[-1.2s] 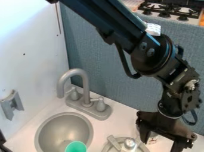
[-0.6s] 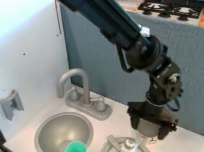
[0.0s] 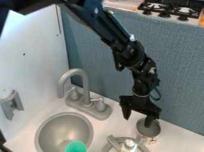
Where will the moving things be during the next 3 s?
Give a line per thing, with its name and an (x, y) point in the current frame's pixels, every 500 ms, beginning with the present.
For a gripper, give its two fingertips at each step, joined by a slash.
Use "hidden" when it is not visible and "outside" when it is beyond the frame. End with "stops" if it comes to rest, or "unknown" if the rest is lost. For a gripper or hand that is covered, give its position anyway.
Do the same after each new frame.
tin can: (148, 131) (148, 131) (148, 131) (151, 131) (167, 138) (188, 148) (195, 151)
black robot gripper: (127, 120)/(147, 127) (126, 122)/(145, 129) (123, 123)/(140, 130) (133, 125)/(149, 130) (153, 133)/(171, 137) (170, 142)/(190, 148) (171, 140)/(192, 147)

